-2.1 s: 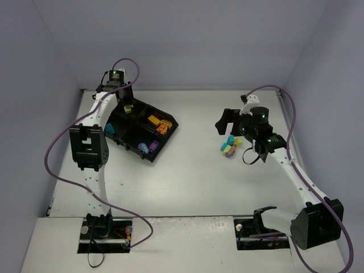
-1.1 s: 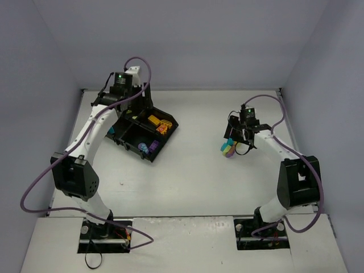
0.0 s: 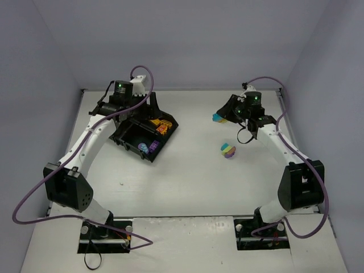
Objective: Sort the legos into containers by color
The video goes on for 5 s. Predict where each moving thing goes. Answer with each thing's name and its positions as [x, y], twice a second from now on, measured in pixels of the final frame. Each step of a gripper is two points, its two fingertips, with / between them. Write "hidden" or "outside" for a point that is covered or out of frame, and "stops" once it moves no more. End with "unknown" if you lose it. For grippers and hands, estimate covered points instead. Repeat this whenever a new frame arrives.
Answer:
lime green brick: hidden hidden hidden hidden [192, 150] hidden hidden hidden hidden [184, 134] [182, 135]
orange brick: [222, 120] hidden hidden hidden [192, 153] hidden hidden hidden hidden hidden [187, 136]
teal brick: [217, 118] [195, 138] [188, 153] [190, 158] [191, 158] [191, 158] [191, 158] [194, 159] [196, 160] hidden hidden
robot's left gripper: [148, 115]/[162, 115] [152, 114]/[165, 115] [144, 121]/[159, 122] [142, 122]/[156, 124] [141, 123]/[156, 124] [141, 125]/[155, 125] [140, 124]/[154, 125] [140, 125]/[155, 126] [151, 127]/[164, 127] [169, 125]/[178, 124] [176, 131]/[186, 129]
robot's right gripper: [218, 112]/[222, 114] [196, 125]/[199, 125] [184, 154]/[187, 150] [190, 158]/[195, 150] [185, 142]/[202, 136] [180, 156]/[197, 155] [185, 157]/[196, 157] [190, 155]/[196, 155] [191, 150]/[197, 147] [183, 140]/[187, 134] [183, 140]/[187, 134]

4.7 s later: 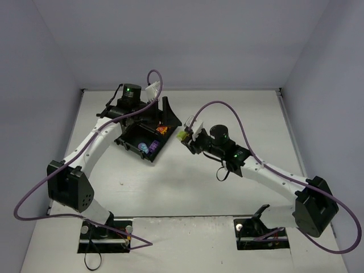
lime green brick: [183, 135] [182, 135] [181, 136] [181, 136] [156, 118] [136, 106] [135, 110] hidden [136, 113] stops
orange brick: [187, 135] [187, 136] [187, 136] [187, 136] [190, 140] [195, 141] [197, 140] [194, 142] hidden hidden [189, 158]
robot's left gripper: [172, 125]/[182, 124] [178, 133]/[187, 131] [180, 136]/[187, 136] [180, 134]/[185, 134] [159, 122]/[166, 121] [128, 101]/[136, 100] [125, 105]/[139, 104] [135, 106]/[148, 102] [137, 127]/[150, 123] stops
robot's right gripper: [182, 141]/[186, 134] [182, 140]/[186, 134] [182, 140]/[185, 134] [182, 139]/[186, 133] [190, 145]/[194, 138] [194, 145]/[198, 139] [195, 143]/[200, 137] [192, 141]/[196, 135] [189, 152]/[193, 147] [186, 159]/[194, 150] [188, 156]/[196, 147]

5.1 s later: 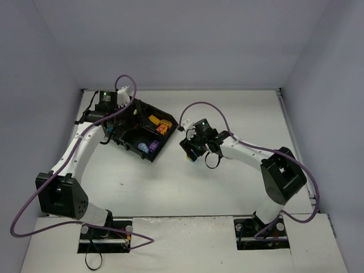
orange brick: [189, 158] [189, 158] [188, 157] [188, 148] [185, 140] [183, 138] [182, 138] [178, 135] [158, 113] [155, 120] [154, 125]
teal brick: [192, 160] [192, 160] [192, 160] [192, 151] [191, 142] [189, 140] [189, 139] [190, 141] [193, 149] [194, 149] [192, 132]
robot's left gripper: [138, 127]/[151, 124] [139, 128]/[152, 125] [140, 129]/[153, 126] [154, 132]/[166, 130] [171, 133]/[181, 131] [175, 138]/[185, 136] [181, 139]/[186, 138] [179, 136]/[183, 136] [155, 113]/[160, 112] [146, 116]/[154, 117] [144, 112]/[154, 114]
robot's right gripper: [188, 156]/[196, 147] [190, 158]/[197, 151] [191, 159]/[195, 154] [192, 151]/[195, 145] [189, 143]/[192, 136] [188, 143]/[191, 136] [187, 143]/[190, 136] [188, 144]/[192, 137] [194, 152]/[197, 145] [195, 151]/[198, 144] [193, 129]/[197, 124]

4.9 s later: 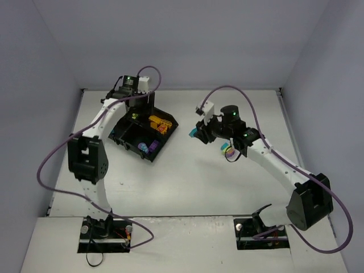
teal brick: [193, 133] [184, 123] [177, 122] [179, 121] [179, 119] [149, 113] hidden [118, 133] stops
robot's left gripper: [143, 113]/[154, 114] [158, 114]/[167, 123] [169, 115]/[176, 126] [175, 117]/[181, 127] [176, 120]/[179, 125] [150, 121]/[154, 123] [115, 114]/[119, 113] [112, 129]/[120, 126] [111, 125]/[122, 121] [128, 119]/[140, 117] [133, 122]/[144, 121]
robot's right gripper: [194, 135]/[198, 129] [183, 118]/[188, 115] [180, 121]/[184, 119] [179, 122]/[182, 120] [177, 124]/[183, 120] [200, 110]/[212, 109] [221, 116]/[238, 119] [228, 127]/[246, 132] [221, 139]/[240, 141] [220, 148]/[240, 146] [216, 144]/[232, 139]

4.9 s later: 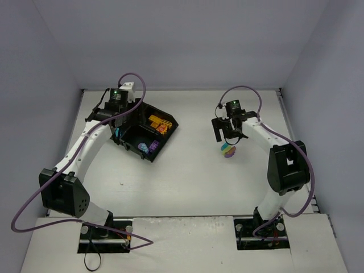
teal and lime brick stack: [226, 148] [225, 149] [223, 151] [236, 172] [247, 189] [246, 193] stops
rounded purple brick with orange print: [230, 152] [230, 152] [229, 153] [242, 176] [252, 193] stops
robot's left gripper: [132, 121]/[144, 120] [133, 123]/[144, 123] [133, 124]/[145, 124] [136, 125]/[147, 124] [146, 125]/[157, 126] [193, 141]/[202, 147] [233, 176]/[239, 185] [243, 183]/[249, 193] [242, 187]/[248, 197] [240, 188]/[245, 199] [243, 188]/[247, 196]
robot's right gripper: [218, 141]/[234, 136] [214, 151]/[228, 146] [218, 151]/[226, 148] [219, 147]/[223, 146] [231, 139]/[249, 143] [251, 124]/[267, 137] [259, 121]/[274, 136] [255, 124]/[271, 139] [255, 127]/[270, 141] [254, 128]/[270, 142] [253, 130]/[269, 144]

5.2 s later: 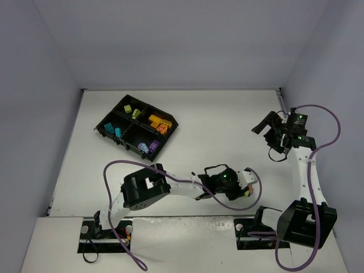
teal and lime brick stack: [243, 192] [208, 160] [184, 147] [178, 144] [177, 144] [177, 144] [176, 146] [159, 145] [143, 148] [144, 148] hidden
rounded purple brick with orange print: [250, 189] [214, 157] [189, 143] [183, 140] [182, 140] [182, 140] [190, 135] [169, 131] [148, 140] hidden hidden
robot's left gripper: [240, 188]/[242, 194] [203, 155]/[207, 160] [180, 145]/[184, 150] [173, 142]/[178, 147] [173, 142]/[177, 147] [173, 142]/[177, 147] [172, 144]/[176, 149] [158, 142]/[163, 147] [135, 149]/[142, 151] [136, 148]/[142, 152] [149, 137]/[154, 141]
robot's right gripper: [253, 130]/[268, 143] [231, 132]/[243, 140] [198, 135]/[206, 137] [185, 135]/[191, 136] [180, 139]/[185, 140] [180, 140]/[182, 140] [191, 132]/[193, 133] [170, 128]/[173, 127] [143, 138]/[148, 134] [152, 129]/[160, 124] [169, 125]/[173, 123]

